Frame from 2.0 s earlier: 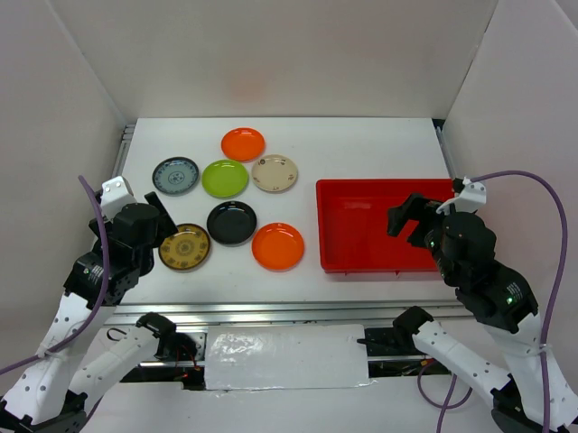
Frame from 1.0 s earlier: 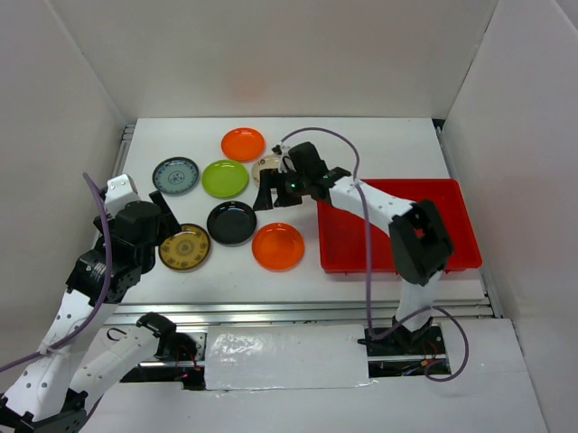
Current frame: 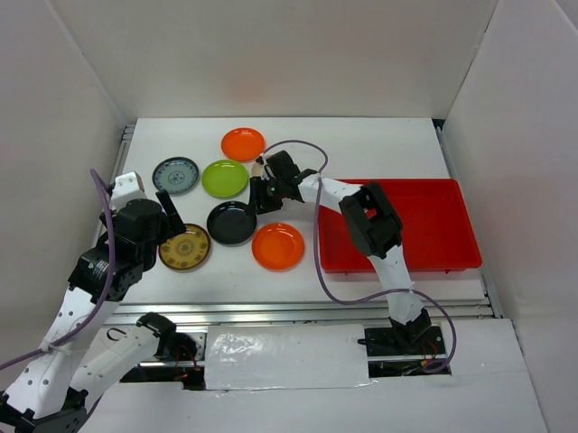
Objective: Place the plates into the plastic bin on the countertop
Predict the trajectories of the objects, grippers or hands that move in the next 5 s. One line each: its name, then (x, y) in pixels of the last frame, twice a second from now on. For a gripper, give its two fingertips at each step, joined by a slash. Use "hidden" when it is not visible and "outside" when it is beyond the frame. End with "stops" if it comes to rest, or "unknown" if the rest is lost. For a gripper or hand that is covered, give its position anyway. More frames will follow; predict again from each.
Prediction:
black plate: (231, 223) (232, 224) (300, 184) (357, 198) (359, 215) stops
green plate: (225, 179) (225, 179) (225, 179) (225, 179) (225, 179) (225, 179) (225, 179) (242, 177) (300, 178) (356, 206) (360, 218)
robot's left gripper: (140, 226)/(175, 213) (140, 226)/(176, 213) (143, 226)/(178, 213) (190, 218)/(220, 205) (194, 208)/(216, 190) (201, 198)/(217, 183) (208, 193)/(210, 190) (204, 189)/(204, 189) (297, 169)/(298, 169) (333, 199)/(333, 199) (328, 196)/(355, 197)
robot's right gripper: (247, 213)/(257, 212) (252, 216)/(252, 216) (319, 167)/(320, 167) (382, 209)/(382, 209) (373, 201)/(390, 221) (361, 195)/(378, 205) (358, 199)/(375, 200) (359, 202)/(376, 204) (403, 190)/(424, 203) (407, 191)/(430, 205) (402, 192)/(426, 205)

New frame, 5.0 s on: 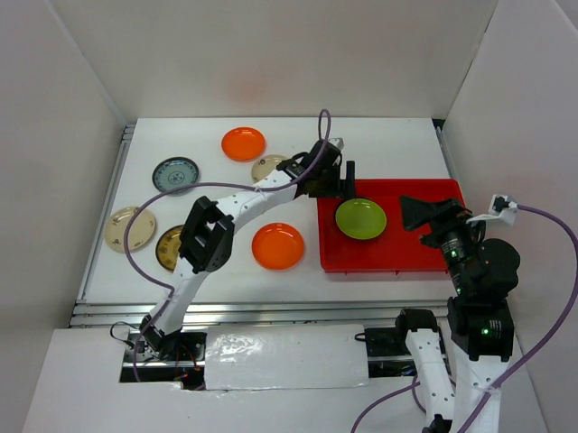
orange plate: (277, 246) (277, 246) (277, 246) (282, 242) (291, 226) (352, 198) (357, 212) stops
cream floral plate: (275, 173) (275, 173) (275, 173) (275, 173) (275, 173) (275, 173) (275, 173) (275, 173) (275, 173) (271, 183) (341, 190)
robot's left gripper: (329, 196)/(356, 196) (239, 192)/(271, 183) (230, 255)/(257, 247) (257, 242)/(260, 241) (243, 210)/(243, 210) (329, 188)/(329, 188) (320, 193)/(346, 193) (241, 177)/(263, 161) (251, 180)/(265, 168) (252, 184)/(252, 184) (318, 179)/(318, 179)
robot's right gripper: (403, 192)/(426, 205) (356, 213)/(377, 220) (345, 219)/(366, 222) (346, 218)/(367, 221) (355, 212)/(377, 216) (376, 201)/(398, 212) (375, 203)/(396, 213) (364, 209)/(384, 216) (353, 215)/(372, 216) (356, 212)/(376, 212) (376, 200)/(398, 207)

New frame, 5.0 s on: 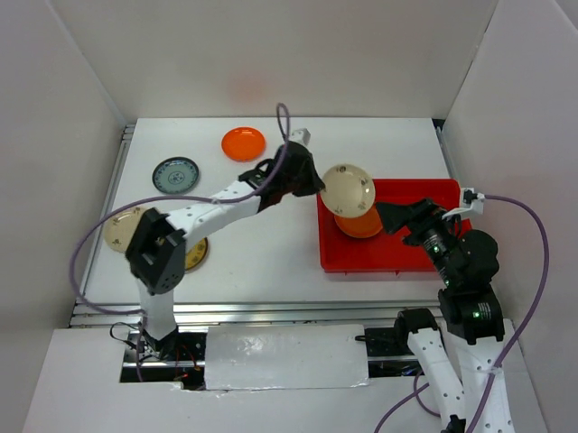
cream floral plate: (347, 190) (353, 209) (355, 213) (356, 214) (356, 214) (356, 214) (356, 214) (356, 214) (356, 216) (356, 216) hidden
yellow patterned plate: (182, 247) (182, 247) (182, 247) (182, 247) (182, 247) (201, 237) (262, 219) (367, 206) (356, 214) stops
robot's left gripper: (321, 185)/(321, 185) (329, 198)/(338, 197) (273, 194)/(302, 186) (122, 234)/(146, 209) (118, 244)/(143, 219) (119, 241)/(143, 216) (119, 241)/(143, 216) (121, 239)/(146, 215) (125, 242)/(149, 217) (151, 277)/(155, 247) (144, 271)/(137, 244)
robot's right gripper: (378, 199)/(399, 207) (380, 201)/(402, 209) (359, 204)/(377, 208) (239, 225)/(261, 228) (201, 233)/(217, 238) (204, 242)/(204, 242) (285, 187)/(285, 187) (388, 216)/(388, 216) (371, 200)/(388, 218) (319, 218)/(329, 215) (305, 248)/(304, 240)

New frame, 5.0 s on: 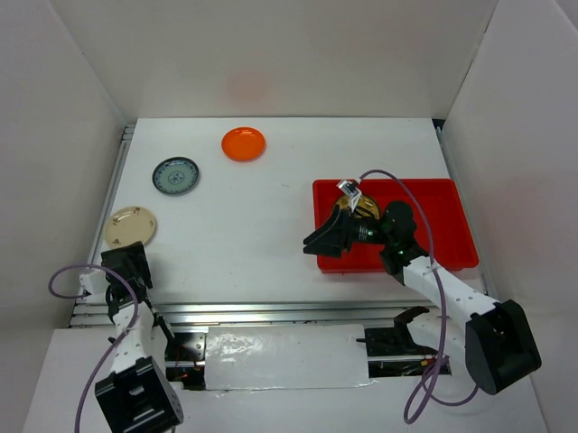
cream floral plate: (130, 228) (130, 228) (131, 221) (145, 212) (219, 164) (338, 188) (352, 207) (357, 212) stops
robot's left gripper: (144, 271)/(137, 244) (132, 257)/(125, 232) (129, 245)/(127, 231) (124, 243)/(124, 243) (215, 165)/(215, 165) (317, 187)/(317, 187) (330, 200)/(356, 196) (274, 181)/(302, 170) (192, 206)/(207, 185) (160, 205)/(161, 181) (163, 194)/(163, 189)
robot's right gripper: (305, 248)/(304, 240) (310, 247)/(308, 239) (314, 244)/(313, 236) (315, 240)/(315, 233) (348, 189)/(361, 200) (394, 174)/(411, 190) (391, 178)/(407, 193) (379, 182)/(393, 195) (346, 192)/(359, 198) (345, 191)/(357, 196) (340, 189)/(352, 193)

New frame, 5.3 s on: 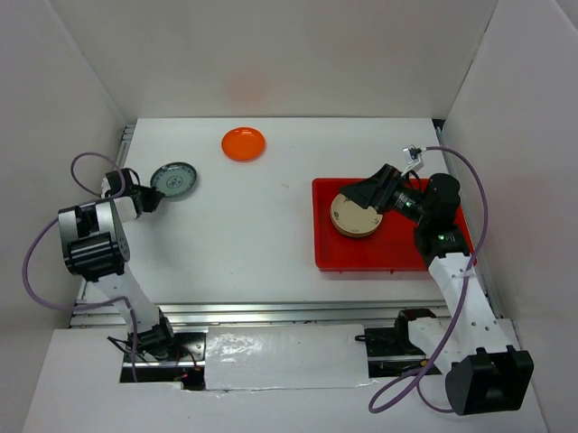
blue patterned plate: (173, 180) (297, 152) (354, 195) (357, 210) stops
orange plate: (243, 143) (243, 143) (243, 143) (243, 143) (243, 143) (243, 143) (244, 142) (285, 156) (335, 189) (351, 203) (357, 208)
robot's left gripper: (162, 194)/(162, 192) (273, 156)/(274, 156) (332, 190)/(333, 189) (313, 182)/(338, 179) (211, 197)/(225, 177) (217, 163)/(225, 143) (224, 150)/(227, 143) (227, 170)/(227, 170) (314, 182)/(314, 182) (330, 193)/(340, 192) (315, 175)/(345, 173)
robot's right gripper: (340, 187)/(352, 191) (391, 172)/(405, 189) (409, 171)/(424, 191) (401, 172)/(416, 190) (374, 178)/(386, 190) (369, 176)/(380, 186) (364, 176)/(374, 186) (363, 179)/(374, 187) (390, 169)/(406, 183) (393, 172)/(409, 187) (384, 167)/(408, 180)

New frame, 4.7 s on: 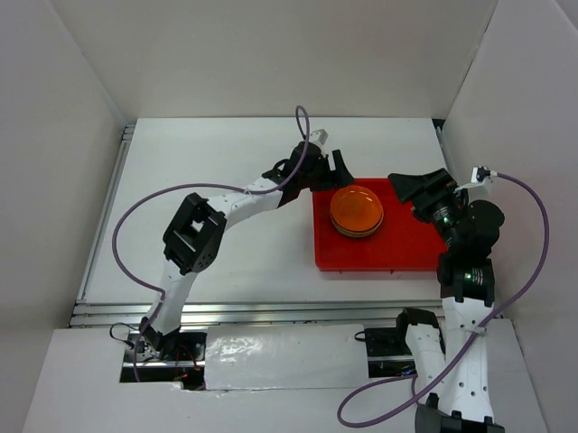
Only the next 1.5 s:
robot's left gripper: (332, 183)/(354, 180) (266, 161)/(299, 156) (96, 222)/(135, 201) unknown
robot's right gripper: (392, 172)/(408, 187) (366, 172)/(399, 180) (426, 215)/(461, 220) unknown

